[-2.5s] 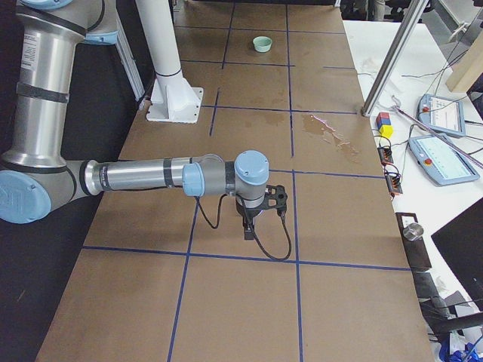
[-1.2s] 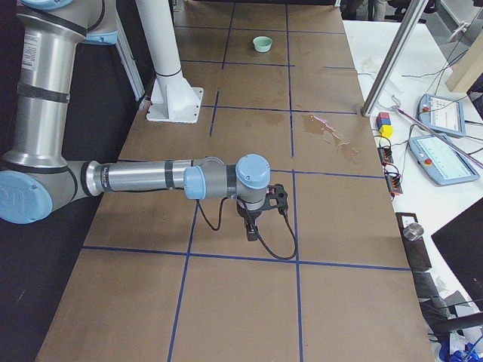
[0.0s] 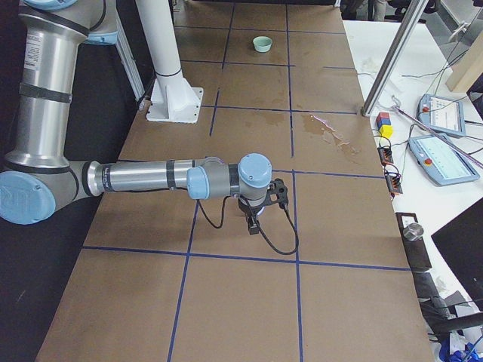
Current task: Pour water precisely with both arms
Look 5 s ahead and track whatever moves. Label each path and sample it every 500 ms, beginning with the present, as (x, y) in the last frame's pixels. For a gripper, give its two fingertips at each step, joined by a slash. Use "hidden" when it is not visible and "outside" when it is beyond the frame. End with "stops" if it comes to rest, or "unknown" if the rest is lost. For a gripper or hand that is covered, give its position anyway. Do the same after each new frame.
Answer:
pale green bowl: (263, 44) (263, 44) (263, 44) (263, 44) (263, 44) (263, 44) (265, 45) (266, 52) (266, 78) (266, 99) (266, 102)
robot's left gripper: outside/(270, 3) outside/(270, 2) outside/(270, 2) (272, 11)/(271, 17) (268, 26)/(268, 32) (265, 35)/(264, 40) (263, 40)/(263, 43) (269, 44)/(269, 44) (270, 67)/(270, 67) (267, 94)/(267, 94) (267, 99)/(267, 99)
robot's right gripper: (248, 203)/(253, 227) (254, 190)/(258, 213) (255, 189)/(258, 211) stops

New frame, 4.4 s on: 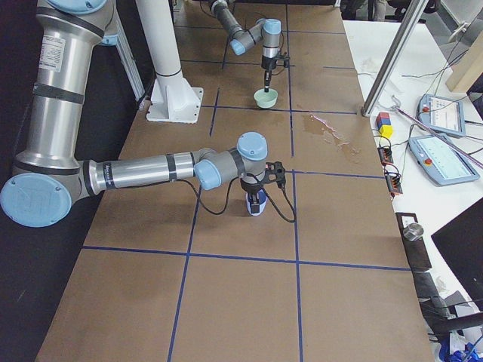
robot's left gripper: (267, 91)/(267, 91) (266, 99)/(266, 99) (270, 92)/(268, 96) (272, 84)/(271, 89) (273, 76)/(272, 81) (274, 74)/(273, 80) stops
robot's right gripper: (251, 189)/(255, 210) (251, 189)/(254, 211) (253, 186)/(256, 208) (253, 183)/(257, 204) (257, 181)/(259, 203) (257, 174)/(257, 196) (252, 177)/(253, 197) (250, 181)/(252, 201) (249, 186)/(249, 205) (248, 188)/(248, 207) (248, 192)/(248, 211)

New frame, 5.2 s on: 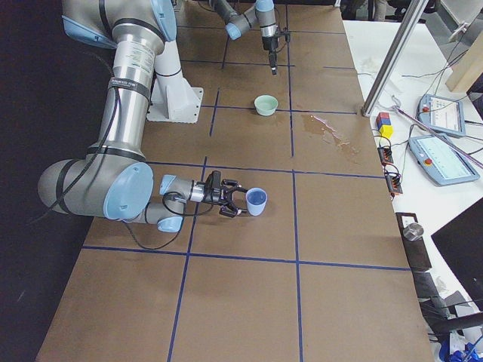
light blue cup: (257, 202) (257, 202) (257, 202) (257, 202) (257, 202) (257, 201) (258, 200) (263, 189) (269, 171) (276, 151) (284, 123)
robot's right gripper: (248, 192)/(248, 211) (249, 192)/(249, 211) (251, 193)/(251, 212) (254, 195)/(255, 214) (258, 195)/(259, 213) (260, 194)/(261, 212) (262, 193)/(263, 212) (267, 192)/(267, 207) (274, 171)/(276, 185) (284, 138)/(287, 150) (289, 119)/(292, 129)

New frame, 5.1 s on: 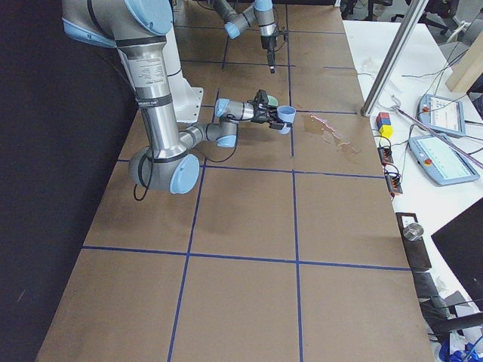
light blue cup: (285, 119) (282, 114) (278, 109) (275, 106) (272, 106) (270, 106) (269, 105) (269, 104) (269, 103) (274, 114) (279, 126)
robot's right gripper: (289, 117)/(293, 127) (284, 109)/(289, 117) (278, 104)/(283, 109) (277, 105)/(283, 107) (273, 107)/(279, 107) (271, 107)/(277, 106) (271, 109)/(277, 105) (271, 108)/(278, 104) (272, 102)/(278, 102) (275, 103)/(279, 111) (284, 120)/(286, 130)

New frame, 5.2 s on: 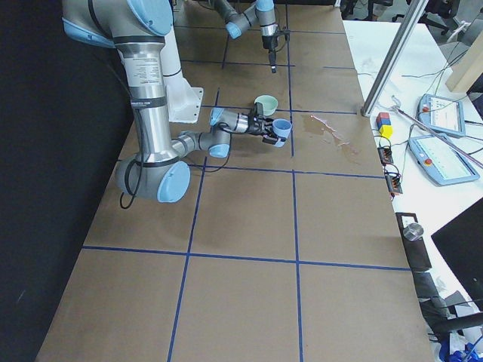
light blue cup: (281, 132) (282, 157) (281, 181) (277, 199) (279, 199) (279, 198) (278, 199) stops
robot's right gripper: (286, 132)/(287, 144) (288, 158)/(289, 172) (286, 177)/(286, 193) (284, 195)/(283, 212) (287, 193)/(286, 209) (286, 192)/(285, 208) (284, 192)/(283, 208) (283, 194)/(282, 210) stops

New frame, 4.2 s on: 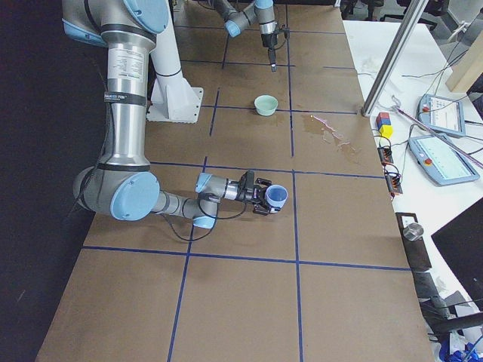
robot's left gripper: (274, 68)/(275, 73) (274, 68)/(275, 73) (274, 68)/(275, 73) (274, 68)/(275, 73) (273, 69)/(274, 74) (272, 71)/(273, 76) (269, 75)/(270, 81) (264, 84)/(265, 91) (265, 89)/(268, 98) (266, 95)/(268, 101) (265, 98)/(267, 102)
robot's right gripper: (282, 193)/(282, 209) (281, 192)/(280, 212) (281, 189)/(281, 209) (280, 183)/(281, 203) (279, 178)/(280, 198) (278, 171)/(281, 191) (290, 175)/(294, 196) (308, 186)/(313, 209) (305, 204)/(315, 227) (279, 207)/(288, 234) (266, 221)/(275, 248)

